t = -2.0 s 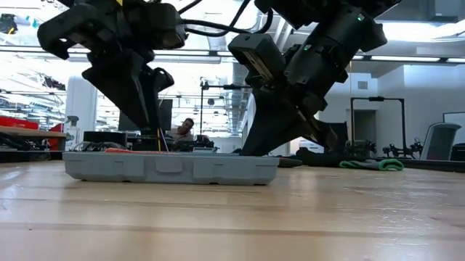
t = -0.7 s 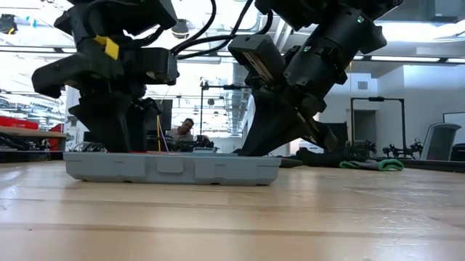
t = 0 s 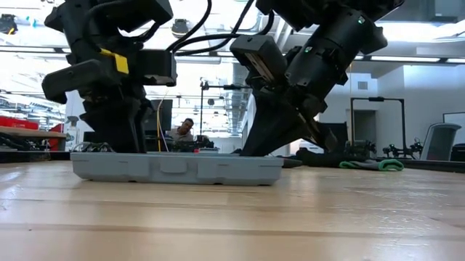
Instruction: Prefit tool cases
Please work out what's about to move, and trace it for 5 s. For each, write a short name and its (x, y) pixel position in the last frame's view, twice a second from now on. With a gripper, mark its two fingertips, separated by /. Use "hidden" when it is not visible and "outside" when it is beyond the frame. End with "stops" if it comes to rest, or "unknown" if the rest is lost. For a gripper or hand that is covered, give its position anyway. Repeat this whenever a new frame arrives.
gray plastic tool case: (177, 168) (188, 161) (192, 167) (192, 167) (193, 167) (191, 166) (190, 165) (192, 164) (214, 167) (208, 168) (202, 168)
left gripper: (135, 161)/(144, 159) (145, 144)/(151, 143) (149, 136)/(155, 136) (147, 133)/(155, 133) (142, 160)/(152, 159) (145, 160)/(155, 158) (147, 159)/(158, 157) (151, 159)/(162, 157) (164, 157)/(174, 153) (167, 157)/(177, 154) (166, 158)/(177, 155)
right gripper: (240, 155)/(246, 159) (234, 112)/(240, 119) (240, 114)/(246, 121) (244, 118)/(251, 125) (246, 123)/(254, 130) (227, 134)/(234, 140) (208, 146)/(214, 151) (210, 153)/(217, 157) (213, 154)/(220, 158) (212, 154)/(220, 159) (200, 148)/(207, 154)

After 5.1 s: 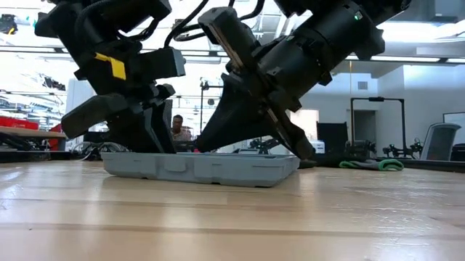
gray plastic tool case: (201, 168) (218, 169) (232, 170) (242, 170) (246, 170) (252, 170) (258, 171) (264, 171) (270, 172) stops
claw hammer with orange handle: hidden hidden hidden (245, 156) (248, 155) (253, 154) (260, 153) (267, 152) stops
left gripper: (164, 159)/(175, 156) (179, 159)/(188, 156) (189, 157)/(201, 155) (194, 156)/(209, 153) (196, 155)/(211, 153) (199, 155)/(213, 153) (203, 156)/(214, 154) (207, 158)/(216, 155) (215, 147)/(222, 145) (219, 120)/(226, 118) (230, 135)/(235, 133)
right gripper: (194, 145)/(201, 152) (194, 144)/(201, 150) (203, 148)/(210, 154) (213, 153)/(220, 158) (214, 152)/(221, 158) (218, 147)/(225, 153) (225, 132)/(232, 140) (232, 118)/(239, 127) (246, 72)/(253, 80) (273, 50)/(280, 57) (291, 62)/(303, 74)

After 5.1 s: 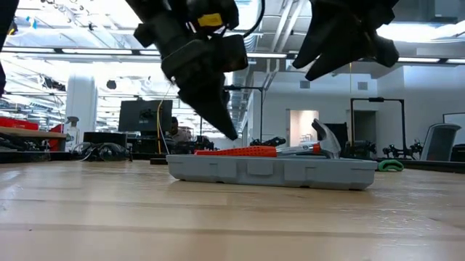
gray plastic tool case: (272, 172) (278, 172) (282, 173) (277, 173) (277, 173) (277, 173) (277, 173) (277, 173) (277, 173) (277, 173) (297, 174)
claw hammer with orange handle: (269, 150) (271, 150) (275, 140) (249, 118) (187, 111) (137, 141) (125, 152) (126, 156) (128, 160) stops
left gripper: (232, 140)/(237, 138) (239, 154)/(244, 151) (241, 149)/(245, 145) (216, 122)/(220, 118) (161, 111)/(166, 109) (111, 148)/(116, 146) (100, 162)/(105, 159) (98, 164)/(103, 161) (124, 148)/(129, 144) (160, 147)/(155, 142) (183, 156)/(169, 166)
right gripper: (294, 66)/(307, 79) (296, 74)/(311, 86) (302, 74)/(316, 84) (310, 70)/(322, 78) (311, 70)/(323, 78) (312, 70)/(323, 78) (311, 72)/(322, 80) (312, 74)/(324, 82) (300, 82)/(312, 91) (306, 116)/(316, 129) (330, 146)/(339, 156)

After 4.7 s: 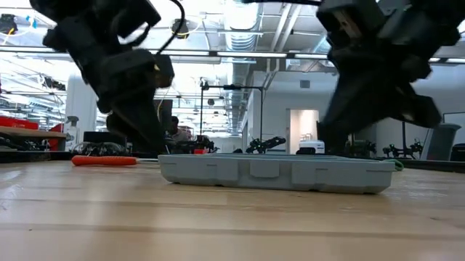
gray plastic tool case: (277, 173) (311, 174) (311, 174) (310, 174) (306, 174) (312, 173) (313, 173) (289, 174) (260, 176) (250, 165) (244, 154)
left gripper: (163, 157)/(151, 152) (196, 155)/(181, 175) (196, 155)/(181, 175) (196, 155)/(181, 175) (195, 155)/(180, 175) (197, 155)/(183, 175) (198, 155)/(184, 175) (199, 157)/(184, 175) (201, 158)/(185, 175) (198, 145)/(186, 156) (192, 132)/(185, 137)
right gripper: (319, 136)/(328, 150) (337, 153)/(347, 159) (329, 153)/(341, 160) (321, 153)/(336, 161) (314, 152)/(331, 161) (295, 130)/(307, 146) (319, 147)/(331, 157) (300, 141)/(308, 155) (268, 126)/(270, 147) (262, 123)/(266, 144) (264, 125)/(272, 143)

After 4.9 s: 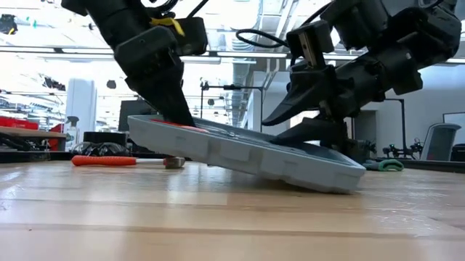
gray plastic tool case: (246, 154) (236, 156) (227, 158) (206, 158) (176, 156) (145, 154) (189, 137) (232, 120) (256, 155) (282, 177) (301, 169)
left gripper: (195, 131)/(187, 136) (179, 135)/(178, 139) (163, 138)/(170, 141) (144, 138)/(156, 140) (123, 135)/(139, 137) (102, 131)/(121, 134) (122, 141)/(139, 140) (142, 150)/(158, 145) (168, 157)/(168, 156) (188, 159)/(178, 162) (206, 143)/(197, 145)
right gripper: (262, 123)/(270, 142) (273, 132)/(283, 148) (283, 141)/(296, 154) (287, 148)/(301, 160) (287, 153)/(300, 166) (288, 157)/(300, 173) (312, 122)/(325, 137) (336, 87)/(349, 101) (331, 103)/(339, 114) (320, 121)/(325, 132) (312, 131)/(319, 144)

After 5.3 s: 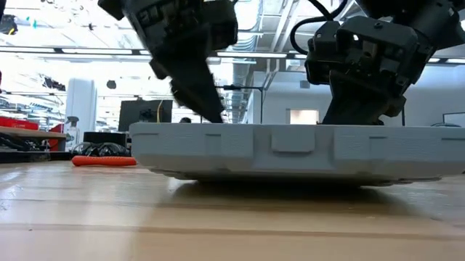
gray plastic tool case: (302, 154) (286, 178) (274, 176) (264, 172) (268, 172) (270, 171) (269, 172) (267, 172) (271, 173) (277, 174) (278, 173)
left gripper: (221, 125)/(216, 121) (242, 112)/(237, 114) (240, 160)/(235, 160) (228, 160)/(234, 157) (233, 160)/(240, 157) (236, 161)/(243, 157) (238, 161)/(245, 157) (239, 161)/(246, 158) (238, 155)/(243, 151) (227, 145)/(234, 140) (217, 146)/(227, 138)
right gripper: (320, 128)/(327, 141) (293, 143)/(299, 154) (286, 136)/(294, 151) (286, 134)/(294, 149) (284, 124)/(292, 142) (280, 124)/(289, 142) (273, 139)/(283, 154) (271, 145)/(281, 159) (284, 143)/(291, 158) (297, 139)/(303, 155) (288, 134)/(299, 150)

